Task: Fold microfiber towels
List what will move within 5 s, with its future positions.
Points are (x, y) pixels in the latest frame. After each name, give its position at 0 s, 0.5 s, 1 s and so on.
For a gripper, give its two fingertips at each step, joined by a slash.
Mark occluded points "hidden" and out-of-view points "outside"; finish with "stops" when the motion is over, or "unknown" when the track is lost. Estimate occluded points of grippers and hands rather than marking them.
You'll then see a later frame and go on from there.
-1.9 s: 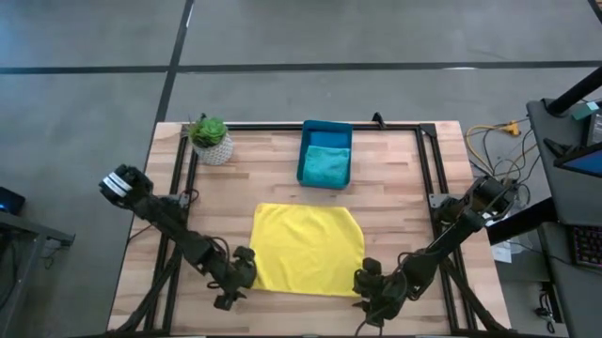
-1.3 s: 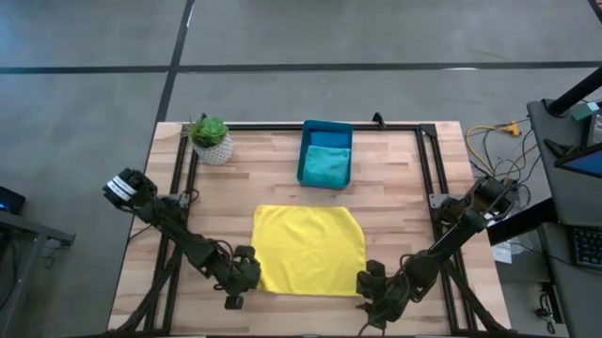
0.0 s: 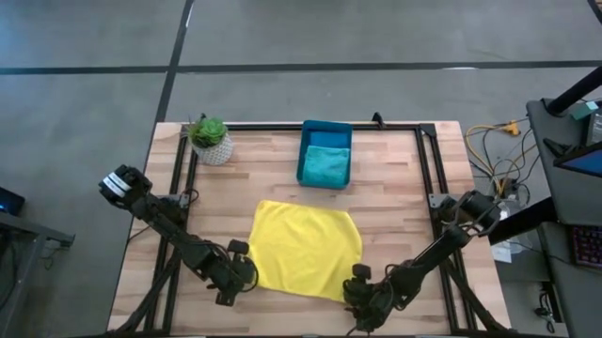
yellow microfiber towel: (305, 251) (305, 252) (305, 253) (305, 255) (306, 254) (307, 249) (307, 247) (307, 244) (307, 239) (307, 235) (306, 233)
robot's left gripper: (247, 278)/(246, 279) (250, 272)/(246, 288) (244, 276)/(244, 278) (243, 279)/(243, 279) (245, 276)/(245, 276) (252, 267)/(252, 267) (259, 254)/(259, 254) (263, 240)/(263, 240) (258, 229)/(258, 229) (259, 218)/(259, 218) (254, 202)/(256, 212)
robot's right gripper: (347, 308)/(346, 294) (346, 308)/(346, 295) (349, 302)/(349, 296) (355, 301)/(355, 301) (358, 299)/(358, 299) (359, 284)/(359, 284) (359, 268)/(359, 268) (357, 253)/(357, 253) (361, 238)/(361, 237) (358, 225)/(358, 225) (354, 217)/(357, 212)

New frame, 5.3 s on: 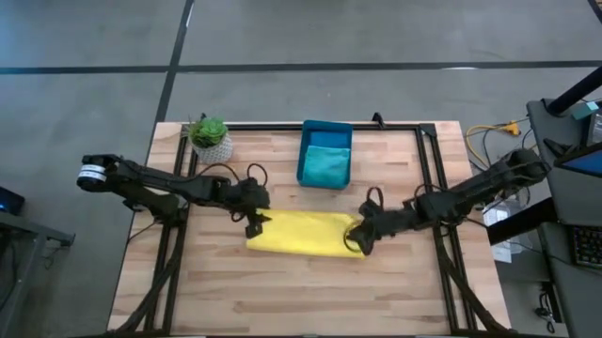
yellow microfiber towel: (306, 233) (306, 233) (306, 227) (307, 223) (307, 223) (307, 225) (307, 237) (309, 246) (314, 250) stops
robot's left gripper: (268, 208)/(270, 218) (319, 235)/(319, 235) (342, 239)/(341, 240) (344, 194)/(345, 195) (285, 194)/(285, 194) (245, 213)/(245, 213) (251, 222)/(251, 222) (261, 240)/(261, 240) (265, 264)/(265, 264) (274, 297)/(274, 297) (282, 297)/(282, 297)
robot's right gripper: (346, 236)/(349, 232) (362, 241)/(363, 238) (363, 242)/(365, 238) (362, 242)/(364, 238) (302, 236)/(304, 234) (270, 238)/(270, 238) (265, 268)/(265, 268) (313, 304)/(313, 303) (327, 317)/(327, 317) (331, 319)/(330, 312) (331, 308)/(326, 297)

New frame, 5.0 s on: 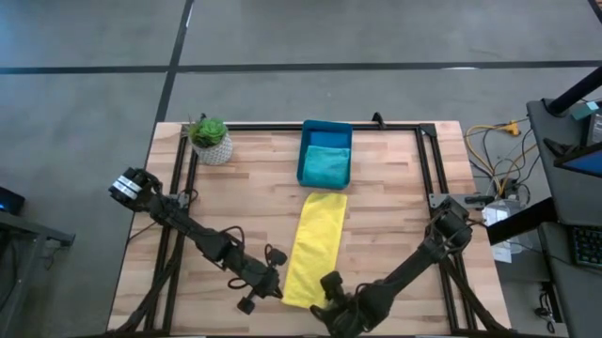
yellow microfiber towel: (315, 251) (315, 251) (315, 254) (316, 257) (315, 256) (314, 252) (315, 248) (314, 242) (316, 236) (319, 228) (321, 224)
robot's left gripper: (282, 297)/(282, 297) (284, 294)/(284, 294) (291, 281)/(291, 281) (306, 253)/(306, 253) (302, 263)/(302, 263) (305, 263)/(305, 263) (297, 249)/(297, 249) (295, 247)/(295, 247) (287, 228)/(287, 228) (289, 218)/(289, 218) (294, 220)/(294, 220)
robot's right gripper: (331, 308)/(326, 297) (326, 308)/(322, 299) (325, 308)/(325, 307) (326, 311)/(326, 311) (322, 294)/(322, 294) (327, 270)/(327, 270) (325, 256)/(325, 256) (326, 236)/(326, 236) (325, 213)/(325, 213) (331, 206)/(331, 206) (330, 203)/(333, 197)

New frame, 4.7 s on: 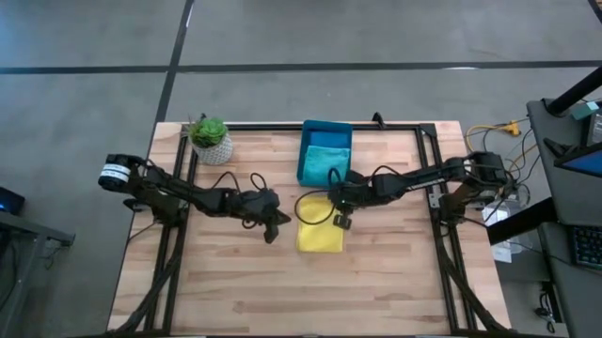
yellow microfiber towel: (321, 224) (321, 224) (322, 225) (323, 226) (323, 226) (323, 227) (322, 233) (322, 238) (314, 256) (316, 247) (316, 251)
robot's left gripper: (290, 219)/(290, 219) (299, 221)/(299, 221) (310, 214)/(310, 214) (309, 199)/(309, 199) (298, 250)/(297, 250) (308, 242)/(302, 256) (298, 241)/(296, 250) (296, 254)/(296, 254) (295, 264)/(295, 264) (294, 254)/(294, 254) (294, 268)/(294, 268)
robot's right gripper: (335, 203)/(335, 202) (329, 218)/(332, 210) (329, 239)/(329, 239) (329, 243)/(329, 243) (332, 257)/(333, 255) (334, 262)/(334, 250) (337, 256)/(337, 248) (336, 262)/(336, 261) (333, 283)/(333, 283) (332, 269)/(332, 269) (333, 282)/(333, 280)

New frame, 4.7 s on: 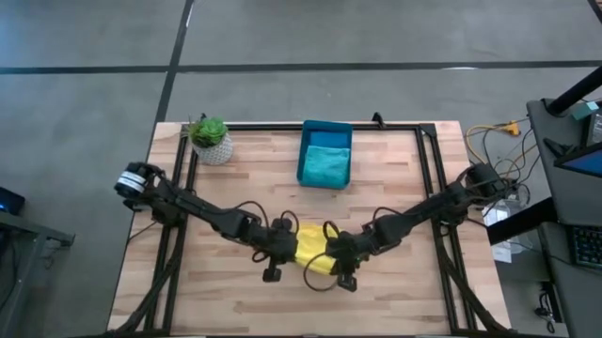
yellow microfiber towel: (316, 249) (316, 252) (315, 256) (317, 255) (320, 248) (322, 238) (320, 222) (320, 211) (321, 207) (322, 206) (324, 225)
blue plastic bin with folded towels: (325, 155) (325, 155) (325, 155) (325, 155) (325, 155) (325, 155) (325, 155) (325, 155) (325, 155) (325, 155) (310, 165)
robot's left gripper: (294, 259)/(294, 259) (293, 268)/(293, 268) (296, 268)/(296, 268) (298, 261)/(298, 261) (304, 246)/(304, 246) (306, 231)/(306, 231) (306, 218)/(306, 218) (304, 208)/(304, 208) (302, 190)/(306, 198) (314, 202)/(314, 202) (312, 227)/(312, 227)
robot's right gripper: (332, 275)/(332, 275) (331, 287)/(331, 282) (325, 263)/(325, 261) (330, 265)/(330, 265) (343, 252)/(343, 252) (332, 253)/(332, 253) (333, 232)/(333, 232) (338, 214)/(338, 214) (337, 212)/(337, 212) (344, 220)/(344, 220) (348, 249)/(348, 249)

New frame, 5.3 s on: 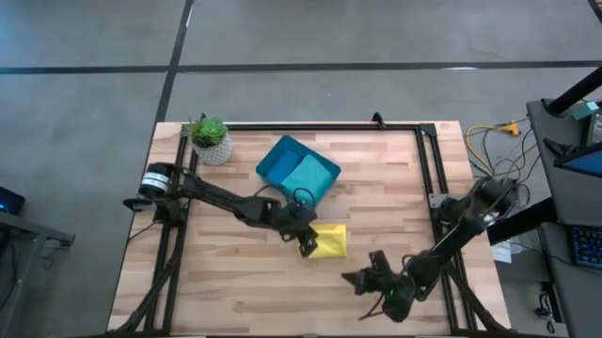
yellow microfiber towel: (325, 240) (322, 241) (323, 245) (322, 248) stops
robot's left gripper: (317, 234)/(317, 234) (310, 226)/(310, 226) (305, 233)/(305, 233) (297, 260)/(297, 260) (310, 259)/(310, 259) (316, 242)/(316, 242) (316, 238)/(316, 238) (314, 251)/(314, 251) stops
robot's right gripper: (342, 272)/(342, 272) (328, 275)/(328, 276) (325, 269)/(330, 271) (337, 254)/(344, 254) (347, 251)/(354, 251) (343, 251)/(350, 252) (341, 251)/(348, 253) (341, 251)/(348, 253) (338, 253)/(345, 255) (330, 256)/(338, 258) (327, 251)/(337, 254)

